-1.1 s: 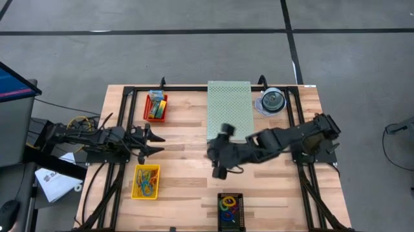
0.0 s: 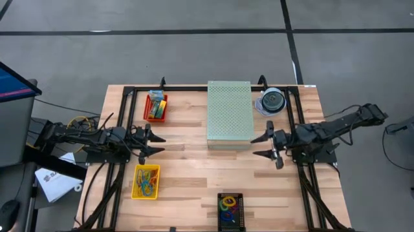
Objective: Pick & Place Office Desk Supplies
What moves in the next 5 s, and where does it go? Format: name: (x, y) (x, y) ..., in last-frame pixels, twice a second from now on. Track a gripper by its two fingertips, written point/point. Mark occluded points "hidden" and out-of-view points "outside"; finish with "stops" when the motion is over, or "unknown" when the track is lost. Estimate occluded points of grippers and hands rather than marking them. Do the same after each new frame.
robot's right gripper: (252, 153)/(250, 143) (259, 152)/(258, 143) (262, 150)/(260, 141) stops

